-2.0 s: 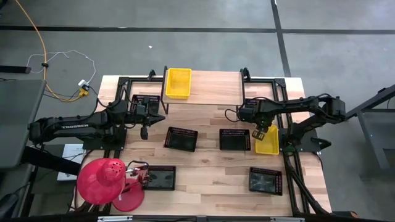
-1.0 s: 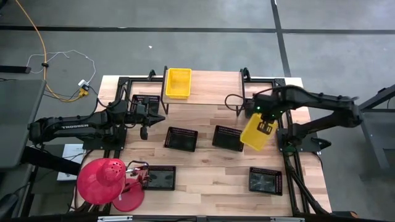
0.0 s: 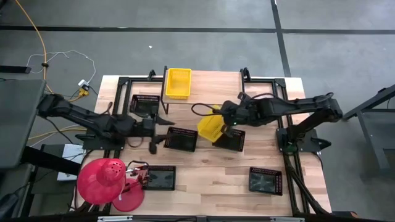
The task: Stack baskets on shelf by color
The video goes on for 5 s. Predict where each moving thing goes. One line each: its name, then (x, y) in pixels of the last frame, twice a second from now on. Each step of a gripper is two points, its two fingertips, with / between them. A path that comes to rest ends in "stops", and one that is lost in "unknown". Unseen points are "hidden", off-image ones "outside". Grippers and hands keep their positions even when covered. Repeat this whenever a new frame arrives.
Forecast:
yellow basket: (213, 125) (206, 123) (202, 123) (201, 125) (202, 125) (203, 126) (184, 100) (181, 92) (179, 84) (178, 78) (181, 81)
robot's left gripper: (176, 124)/(176, 134) (191, 120)/(196, 131) (194, 121)/(200, 131) (195, 117)/(200, 126) (196, 120)/(197, 120) (195, 118)/(195, 118) (171, 89)/(171, 89) (168, 65)/(168, 65) (167, 73)/(167, 73) (169, 79)/(169, 79) (171, 81)/(172, 81)
robot's right gripper: (224, 112)/(224, 112) (218, 108)/(218, 108) (216, 115)/(216, 115) (215, 118)/(215, 118) (214, 117)/(214, 117) (212, 121)/(218, 112) (220, 120)/(228, 108) stops

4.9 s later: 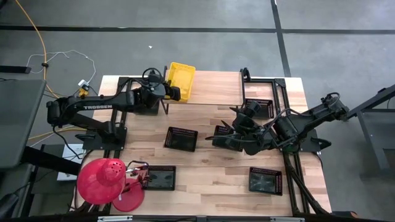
robot's left gripper: (170, 80)/(171, 80) (171, 79)/(176, 81) (166, 73)/(172, 77) (173, 73)/(173, 73) (174, 75)/(174, 75) (173, 73)/(173, 73) (162, 76)/(162, 76) (159, 91)/(159, 91) stops
robot's right gripper: (222, 120)/(229, 109) (222, 120)/(229, 109) (221, 115)/(229, 104) (221, 114)/(229, 103) (221, 115)/(228, 104) (222, 114)/(230, 103) (217, 107)/(222, 101) (208, 87)/(208, 87) (204, 87)/(204, 87) (200, 85)/(200, 85) (196, 79)/(196, 79)

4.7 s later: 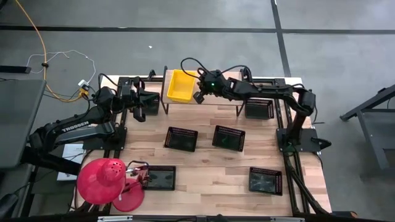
robot's right gripper: (197, 83)/(197, 83) (196, 74)/(196, 74) (196, 72)/(196, 72) (192, 81)/(192, 81) (203, 74)/(203, 74) (231, 103)/(231, 103) (240, 126)/(240, 126) (240, 127)/(240, 127) (240, 127)/(240, 127) (240, 126)/(240, 126) (246, 123)/(246, 123)

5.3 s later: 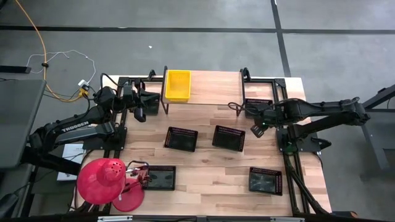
black basket: (259, 109) (259, 109) (259, 109) (259, 109) (263, 107) (254, 102) (245, 96) (236, 91) (228, 92) (221, 93) (216, 94)
robot's right gripper: (257, 123)/(260, 120) (257, 124)/(263, 119) (253, 119)/(259, 114) (254, 121)/(259, 115) (262, 112)/(262, 112) (248, 78)/(248, 78) (223, 86)/(223, 86) (219, 86)/(219, 86) (219, 87)/(220, 86) (214, 84)/(221, 81) (239, 90)/(241, 88)

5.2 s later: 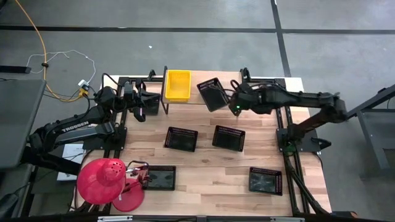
black basket: (214, 94) (212, 94) (210, 93) (207, 92) (205, 90) (202, 88) stops
robot's left gripper: (160, 95)/(160, 95) (161, 96)/(161, 96) (161, 96)/(161, 96) (161, 96)/(161, 96) (161, 96)/(161, 96) (161, 96)/(161, 96) (161, 96)/(161, 96) (156, 96)/(156, 96) (150, 106)/(150, 106) (151, 107)/(151, 107) (156, 111)/(156, 111)
robot's right gripper: (241, 95)/(242, 94) (233, 101)/(233, 100) (219, 104)/(219, 104) (219, 94)/(219, 94) (214, 90)/(214, 90) (214, 81)/(214, 81) (219, 77)/(219, 77) (228, 89)/(228, 89) (229, 110)/(229, 110) (242, 121)/(242, 121) (241, 122)/(241, 122)

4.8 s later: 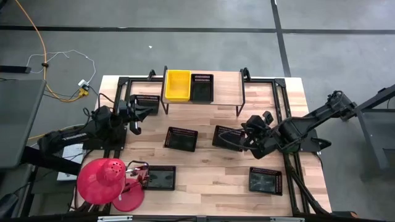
black basket: (228, 138) (228, 138) (228, 138) (228, 138) (228, 138) (230, 139) (231, 124) (217, 91) (205, 81) (205, 84) (206, 85)
robot's left gripper: (153, 109)/(153, 109) (167, 118)/(167, 118) (168, 125)/(168, 125) (168, 127)/(168, 127) (168, 127)/(168, 127) (168, 126)/(168, 126) (168, 126)/(168, 126) (168, 124)/(168, 124) (168, 120)/(168, 120) stops
robot's right gripper: (241, 124)/(241, 124) (241, 130)/(241, 130) (252, 141)/(254, 140) (247, 138)/(255, 136) (239, 141)/(246, 140) (242, 136)/(243, 136) (237, 116)/(237, 116) (221, 69)/(221, 69) (199, 63)/(199, 63) (202, 66)/(202, 66) (201, 68)/(201, 68)

